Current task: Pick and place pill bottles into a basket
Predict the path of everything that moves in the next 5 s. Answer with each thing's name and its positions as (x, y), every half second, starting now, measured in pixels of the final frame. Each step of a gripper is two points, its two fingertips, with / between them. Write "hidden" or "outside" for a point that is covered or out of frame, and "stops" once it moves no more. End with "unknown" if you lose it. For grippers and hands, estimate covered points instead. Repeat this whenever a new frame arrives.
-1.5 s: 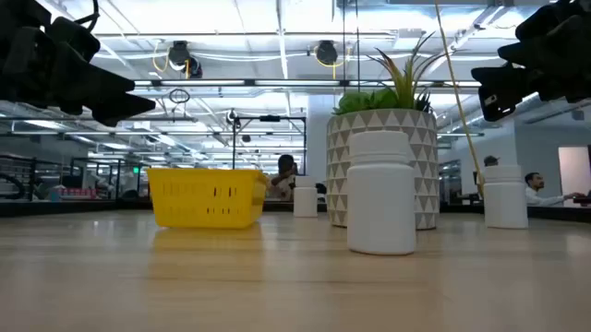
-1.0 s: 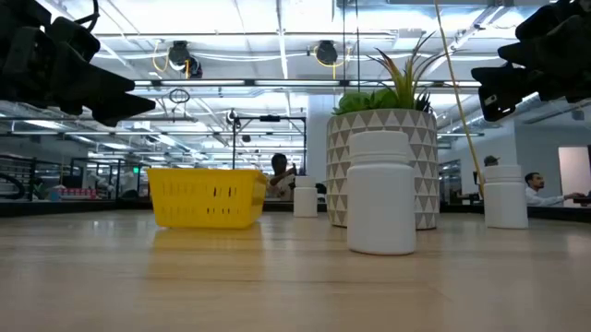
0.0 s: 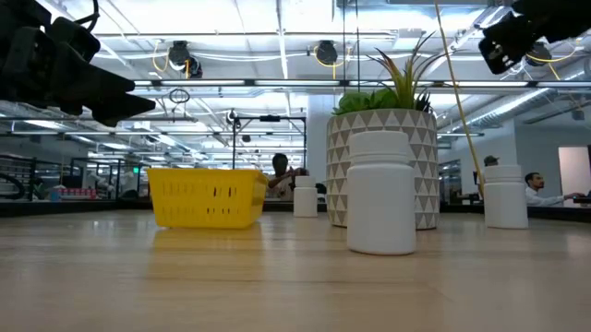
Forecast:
robot's right gripper: (509, 12)/(483, 36) (490, 46)/(473, 61) (494, 70)/(479, 82) (501, 98)/(483, 110) (519, 124)/(492, 139) (517, 142)/(489, 156) (513, 146)/(485, 159) (518, 161)/(491, 172) (512, 172)/(486, 180) (514, 178)/(489, 186) (512, 181)/(492, 187)

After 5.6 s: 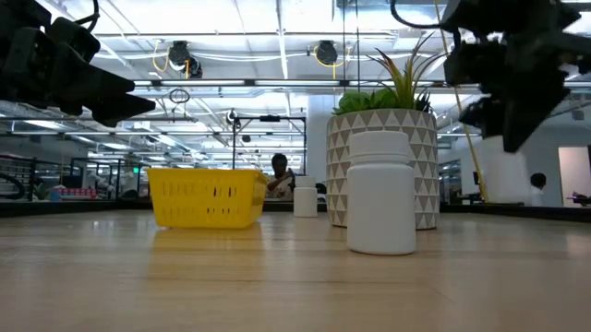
white pill bottle: (504, 170) (477, 63) (420, 53) (366, 44) (311, 36) (278, 46) (253, 65) (231, 83) (233, 102) (234, 121) (235, 139)
robot's right gripper: (508, 150)/(494, 158) (479, 42)/(468, 57) (420, 38)/(412, 50) (353, 32)/(347, 43) (307, 27)/(299, 39) outside/(280, 9) (261, 13)/(253, 28) (236, 61)/(227, 76) (237, 73)/(227, 85) (239, 107)/(229, 118) (243, 124)/(233, 134)

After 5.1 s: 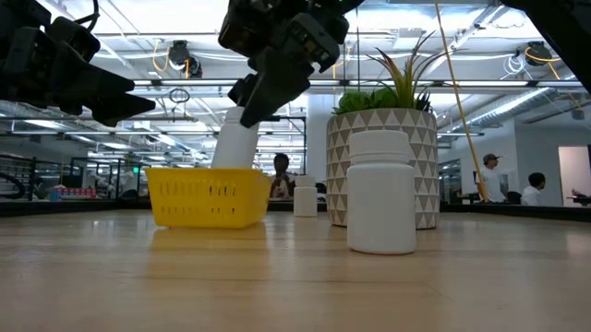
white pill bottle: (235, 144) (233, 148) (242, 170) (249, 184) (250, 183) (250, 188) (251, 192) stops
robot's right gripper: (243, 124)/(233, 134) (240, 129)/(229, 138) (244, 156)/(236, 160) (258, 167)/(250, 169) (255, 165)/(247, 167) (254, 165)/(247, 168) (253, 175)/(246, 178) (254, 175)/(244, 178) (247, 154)/(237, 157) (284, 74)/(277, 81) (343, 21)/(339, 28)

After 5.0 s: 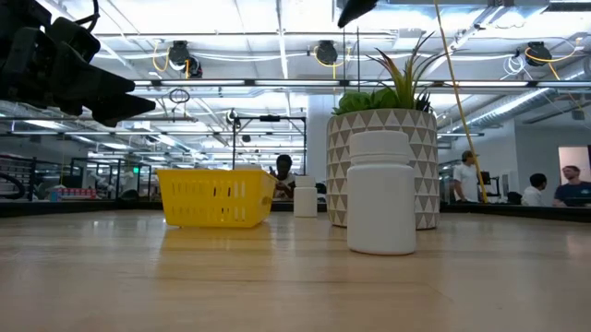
robot's right gripper: (343, 21)/(339, 28) (387, 87)/(386, 84) (427, 133)/(434, 132) (426, 157)/(437, 160) (429, 171)/(438, 174) (425, 185)/(437, 186) (421, 203)/(432, 203) (406, 209)/(418, 209) (399, 206)/(412, 206) (401, 208)/(414, 207) (392, 209)/(405, 207)

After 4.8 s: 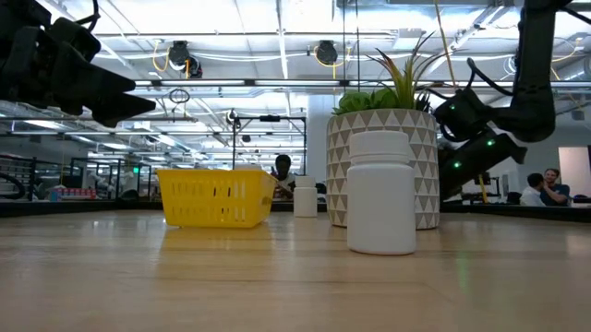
white pill bottle: hidden hidden hidden hidden hidden (365, 44) (324, 23) (300, 19) (287, 26) stops
robot's left gripper: (157, 107)/(137, 88) (157, 108)/(137, 87) (157, 107)/(137, 87) (157, 107)/(137, 87) (157, 106)/(137, 86) (157, 106)/(138, 85) (157, 105)/(139, 79) (161, 92)/(144, 65) (204, 58)/(191, 32) (258, 29)/outside (283, 30)/outside
robot's right gripper: (394, 209)/(407, 207) (393, 209)/(405, 207) (392, 208)/(398, 208) (399, 170)/(405, 171) (392, 89)/(396, 94) (354, 50)/(356, 59) (312, 16)/(313, 28) (281, 28)/(281, 42) (276, 30)/(276, 45) stops

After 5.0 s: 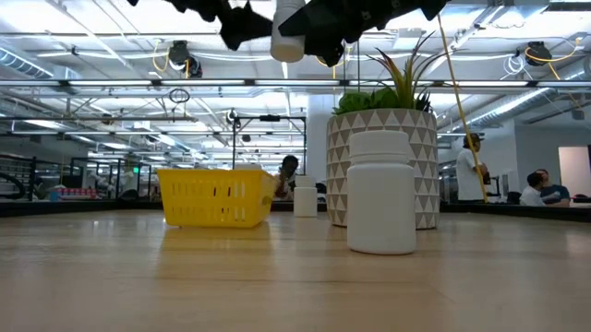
white pill bottle: (289, 28) (289, 30) (290, 30) (291, 31) (290, 30) (292, 37) (292, 36) (287, 41) (283, 45) (271, 59) (266, 94)
robot's left gripper: (283, 30)/outside (280, 28)/outside (293, 29)/outside (298, 35)/(290, 5) (303, 22)/outside (308, 32)/outside (305, 32)/(301, 14) (301, 35)/(298, 21) (300, 37)/(297, 23) (285, 53)/(280, 42) (283, 88)/(277, 78)
robot's right gripper: (279, 33)/(278, 48) (279, 33)/(277, 48) (280, 36)/(279, 51) (281, 36)/(279, 52) (280, 36)/(279, 51) (282, 41)/(280, 57) (282, 41)/(280, 56) (284, 42)/(281, 60) (305, 60)/(301, 74) (337, 57)/(334, 68) (347, 65)/(344, 75)

